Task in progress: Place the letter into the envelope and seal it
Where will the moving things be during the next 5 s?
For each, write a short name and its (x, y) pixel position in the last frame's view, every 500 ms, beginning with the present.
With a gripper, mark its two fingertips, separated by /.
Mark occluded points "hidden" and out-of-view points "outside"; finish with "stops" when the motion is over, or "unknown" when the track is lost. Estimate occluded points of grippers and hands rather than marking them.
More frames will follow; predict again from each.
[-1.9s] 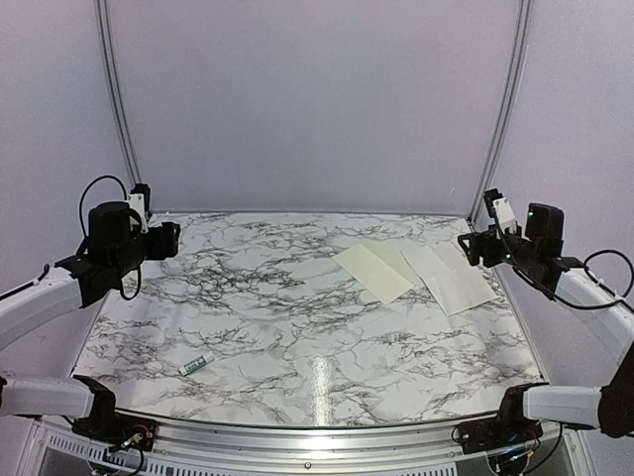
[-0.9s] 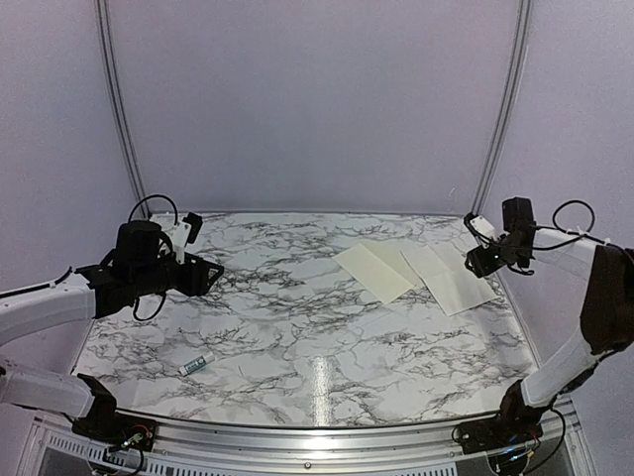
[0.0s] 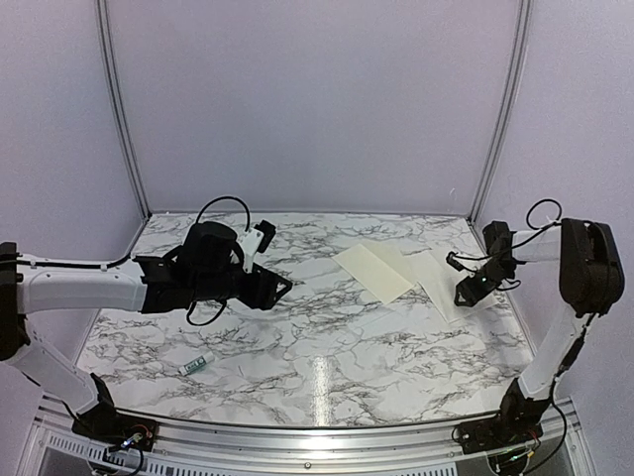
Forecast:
cream letter sheet: (452, 284) (456, 295) (456, 296) (456, 296) (455, 302) (455, 319) (428, 338) (419, 347) stops
robot's left gripper: (267, 274)/(291, 286) (273, 278)/(298, 287) (295, 300)/(321, 309) (314, 306)/(341, 314) (315, 306)/(341, 313) (315, 310)/(342, 316) (316, 311)/(343, 316) (313, 323)/(342, 324) (338, 332)/(365, 326) (355, 339)/(379, 328) (363, 343)/(384, 329)
robot's right gripper: (457, 303)/(469, 293) (461, 333)/(472, 321) (461, 289)/(478, 280) (456, 284)/(480, 277) (461, 299)/(485, 289) (458, 325)/(480, 307) (428, 347)/(441, 320) (424, 330)/(438, 301) (443, 321)/(461, 304) (447, 356)/(459, 327) (445, 358)/(457, 329)

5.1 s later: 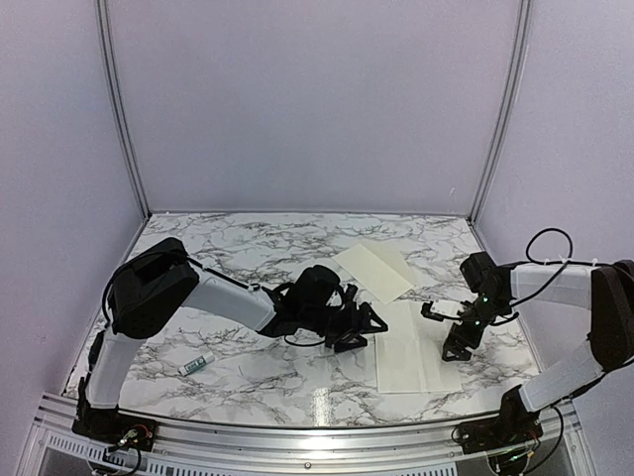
cream letter sheet: (416, 345) (414, 343) (412, 341) (412, 341) (391, 333) (367, 324) (342, 307) (336, 304) (337, 297) (343, 290) (354, 318)
robot's left gripper: (365, 344)/(386, 330) (373, 346)/(390, 331) (377, 347)/(387, 338) (378, 343)/(381, 340) (380, 329)/(380, 329) (355, 303)/(355, 303) (326, 283)/(326, 283) (323, 284)/(323, 284) (319, 274)/(319, 274) (296, 251)/(312, 268) (276, 234)/(301, 258)
robot's right gripper: (444, 358)/(456, 329) (442, 357)/(454, 329) (440, 356)/(453, 328) (440, 355)/(453, 328) (442, 331)/(457, 301) (435, 300)/(443, 269) (394, 307)/(391, 273) (368, 315)/(361, 284) (361, 309)/(359, 299) (366, 293)/(366, 293) (366, 299)/(366, 299)

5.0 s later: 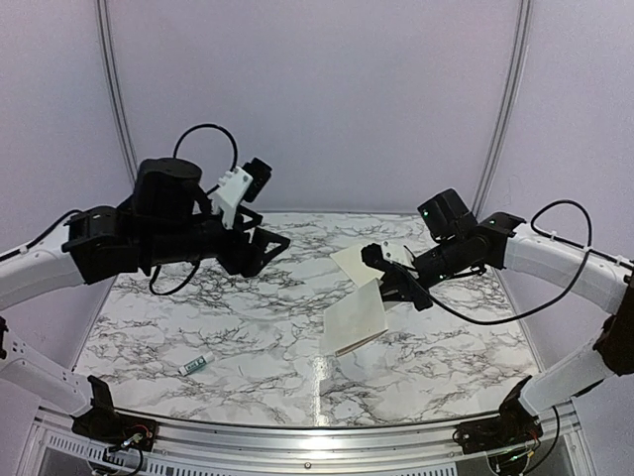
cream letter sheet: (355, 318) (347, 315) (356, 310) (361, 308) (361, 277) (366, 248) (370, 248) (362, 250) (338, 256) (302, 248) (285, 250)
robot's left gripper: (261, 221)/(288, 244) (321, 275)/(332, 304) (337, 294)/(339, 302) (340, 307)/(340, 307) (338, 278)/(338, 278) (344, 252)/(344, 252) (348, 251)/(348, 251) (353, 256)/(358, 259) (344, 254)/(344, 254) (289, 245)/(289, 245) (278, 252)/(278, 252)
robot's right gripper: (371, 299)/(371, 299) (358, 297)/(358, 297) (354, 296)/(354, 296) (359, 300)/(356, 293) (412, 235)/(410, 201) (389, 248)/(380, 228) (377, 235)/(375, 234) (375, 239)/(375, 239) (385, 238)/(382, 227) (392, 258)/(404, 251) (392, 258)/(403, 252)

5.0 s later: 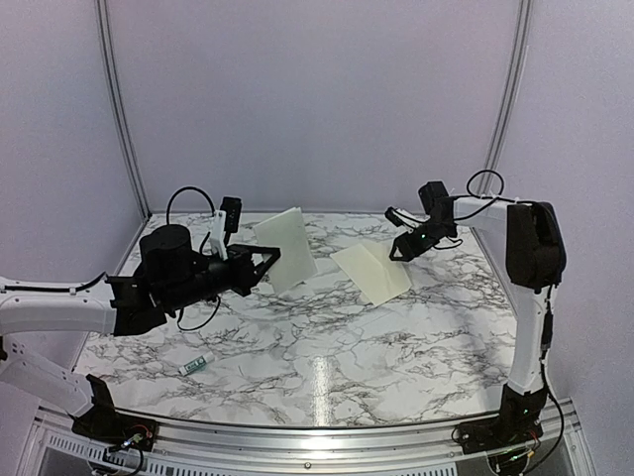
cream letter sheet: (285, 250) (279, 249) (264, 243) (261, 247) (276, 262) (315, 263) (340, 254) (343, 255) (357, 261) (379, 286) (390, 303)
cream envelope: (374, 271) (373, 272) (350, 300) (323, 346) (320, 352) stops
robot's left gripper: (278, 252)/(278, 252) (271, 251)/(271, 251) (255, 246)/(255, 246) (253, 250)/(253, 250) (262, 260)/(262, 260) (311, 264)/(311, 264) (332, 255)/(332, 255) (333, 255)/(333, 255) (318, 260)/(330, 266) (300, 291)/(313, 306) (304, 315)/(313, 332)
robot's right gripper: (392, 258)/(403, 252) (389, 264)/(389, 264) (362, 284)/(363, 284) (332, 323)/(332, 323) (356, 273)/(354, 264) (364, 259)/(362, 250) (357, 258)/(350, 252) (354, 255)/(351, 253) (363, 256)/(363, 256) (388, 289)/(388, 289) (397, 302)/(397, 302)

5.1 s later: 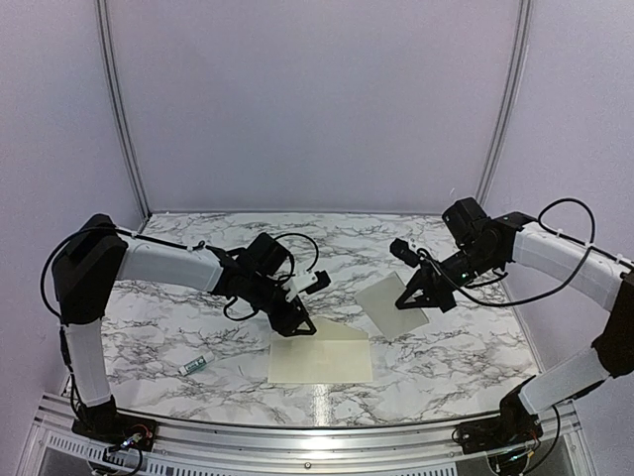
cream letter sheet: (391, 306) (392, 308) (370, 304) (332, 297) (321, 305) (320, 308) (319, 308) (322, 313) (323, 315) (323, 323) (323, 325)
cream envelope: (320, 353) (320, 353) (318, 347) (312, 335) (313, 335) (315, 341) (317, 347) (317, 344) (316, 338) stops
robot's left gripper: (305, 316)/(313, 332) (315, 324)/(318, 328) (314, 315)/(314, 315) (307, 293)/(307, 293) (306, 297)/(306, 297) (311, 305)/(311, 305) (312, 310)/(312, 310) (313, 311)/(313, 311) (315, 308)/(315, 308) stops
robot's right gripper: (398, 305)/(398, 305) (399, 307)/(399, 307) (392, 288)/(392, 288) (342, 286)/(342, 286) (326, 308)/(326, 308) (326, 306)/(326, 306) (326, 305)/(326, 305) (331, 305)/(331, 305) (329, 310)/(329, 309) (327, 315)/(327, 315) (333, 320)/(330, 312)

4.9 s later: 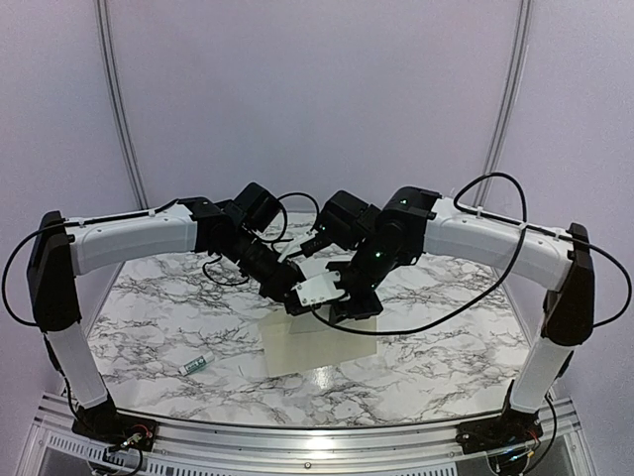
cream letter sheet: (323, 326) (324, 319) (324, 319) (322, 328) (321, 330) (322, 332) (329, 328) (332, 326) (334, 321) (335, 321) (335, 328)
cream envelope: (317, 335) (319, 338) (319, 337) (317, 332) (318, 326) (319, 328) (325, 332) (329, 324) (333, 318) (334, 316) (333, 323)
robot's left gripper: (317, 307)/(317, 307) (317, 306)/(317, 306) (317, 307)/(317, 307) (317, 307)/(317, 307) (319, 305)/(319, 305) (319, 307)/(319, 307) (323, 299)/(323, 299) (329, 290)/(329, 290) stops
robot's right gripper: (333, 321)/(330, 313) (333, 320)/(329, 309) (324, 306)/(324, 304) (322, 314)/(322, 314) (319, 323)/(319, 323) (320, 327)/(319, 323) (333, 319)/(327, 291) (335, 329)/(328, 298) (332, 332)/(325, 299) (333, 339)/(325, 304) (330, 343)/(322, 308)

